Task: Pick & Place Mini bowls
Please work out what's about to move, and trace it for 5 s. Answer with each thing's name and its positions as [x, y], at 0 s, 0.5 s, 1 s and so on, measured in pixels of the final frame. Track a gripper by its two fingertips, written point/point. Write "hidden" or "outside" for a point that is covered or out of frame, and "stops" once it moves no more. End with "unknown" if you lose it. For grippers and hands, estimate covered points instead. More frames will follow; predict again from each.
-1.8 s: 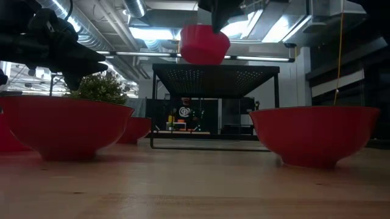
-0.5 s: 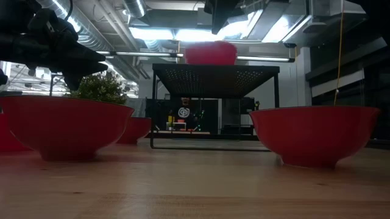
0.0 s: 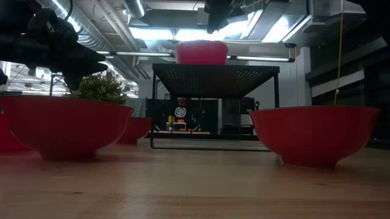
red mini bowl: [9, 129] [9, 129] [9, 129] [9, 129] [9, 129] [9, 129] [9, 129] [9, 129] [14, 123] [63, 84] [113, 52]
robot's left gripper: [107, 67]/[105, 60] [107, 67]/[105, 59] [107, 55]/[106, 43] [88, 35]/[83, 26] [74, 26]/[65, 17] [21, 60]/[11, 51] [28, 111]/[21, 110] [34, 123]/[30, 124] [31, 122]/[31, 122] [72, 64]/[72, 64] [127, 20]/[127, 20]
robot's right gripper: [210, 26]/[209, 29] [180, 11]/[186, 18] outside outside outside/[222, 5] outside outside outside outside stops

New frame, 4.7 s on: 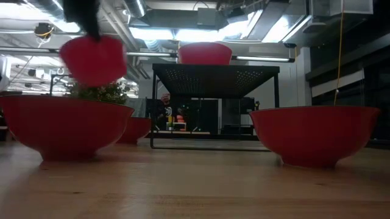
red mini bowl: [93, 61] [127, 46] [160, 32] [184, 23] [196, 30] [201, 35] [205, 40] [205, 40] [204, 39] [203, 48] [203, 53]
robot's left gripper: [100, 41]/[100, 41] [137, 17]/[137, 17] [153, 19]/[153, 19] [177, 2]/[177, 2] [183, 21]/[183, 21] [189, 27]/[189, 27] [191, 28]/[188, 28] [190, 29]/[189, 29] [190, 28]/[189, 28] [187, 36]/[187, 36] [188, 42]/[187, 42]

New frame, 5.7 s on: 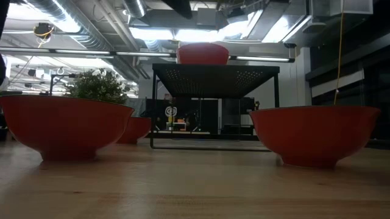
red mini bowl: hidden hidden hidden hidden hidden hidden hidden hidden [0, 88] [14, 61] [59, 34]
robot's left gripper: [188, 16]/[184, 14] outside outside outside outside outside outside outside outside outside [55, 13]/[55, 13]

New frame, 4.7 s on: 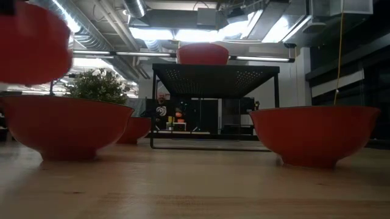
red mini bowl: [23, 43] [82, 28] [122, 22] [145, 23] [170, 24] [188, 34] [196, 37] [204, 38] [197, 51] [199, 55] [199, 55]
robot's left gripper: [13, 16]/[13, 16] [84, 5]/[84, 5] [125, 2]/[125, 2] [144, 9]/[144, 9] [162, 11]/[162, 11] [174, 24]/[174, 24] [186, 26]/[186, 26] [188, 34]/[188, 34] [182, 45]/[181, 45] [185, 44]/[181, 44] [185, 12]/[181, 10]

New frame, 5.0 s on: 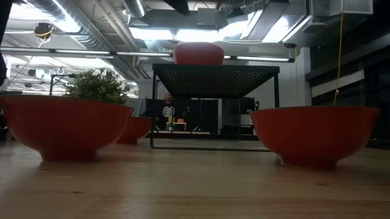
red mini bowl: [199, 57] [199, 57] [199, 57] [199, 57] [199, 57] [199, 57] [199, 57] [199, 56] [199, 55] [203, 45] [215, 31]
red mini bowl: [199, 56] [199, 56] [199, 56] [199, 56] [199, 56] [199, 56] [199, 56] [199, 56] [199, 55] [203, 44] [215, 30]
red mini bowl: [199, 55] [199, 55] [199, 55] [199, 55] [199, 55] [199, 55] [199, 55] [199, 54] [199, 53] [203, 43] [215, 28]
robot's left gripper: [185, 12]/[181, 10] outside outside outside outside outside outside outside outside outside outside
robot's right gripper: outside outside outside outside outside outside [215, 2]/[213, 9] [203, 43]/[199, 44] [199, 57]/[198, 57] [206, 42]/[206, 42] [214, 14]/[214, 14]

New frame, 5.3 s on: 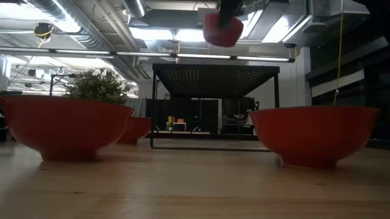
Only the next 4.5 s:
red mini bowl: [223, 31] [222, 48] [221, 65] [222, 69] stops
red mini bowl: [223, 30] [222, 47] [221, 64] [222, 68] stops
red mini bowl: [223, 29] [222, 47] [221, 64] [222, 67] stops
robot's left gripper: outside [103, 7]/[103, 2] [106, 12]/[106, 7] [106, 12]/[106, 7] [106, 12]/[106, 7] [84, 1]/outside [54, 24]/[44, 18] [36, 29]/[9, 16] [47, 77]/outside [72, 102]/[43, 106]
robot's right gripper: [220, 23]/[220, 23] [220, 54]/[221, 54] [216, 61]/[216, 61] [215, 60]/[218, 61] [214, 45]/[217, 47] [218, 10]/[221, 17] outside outside outside outside

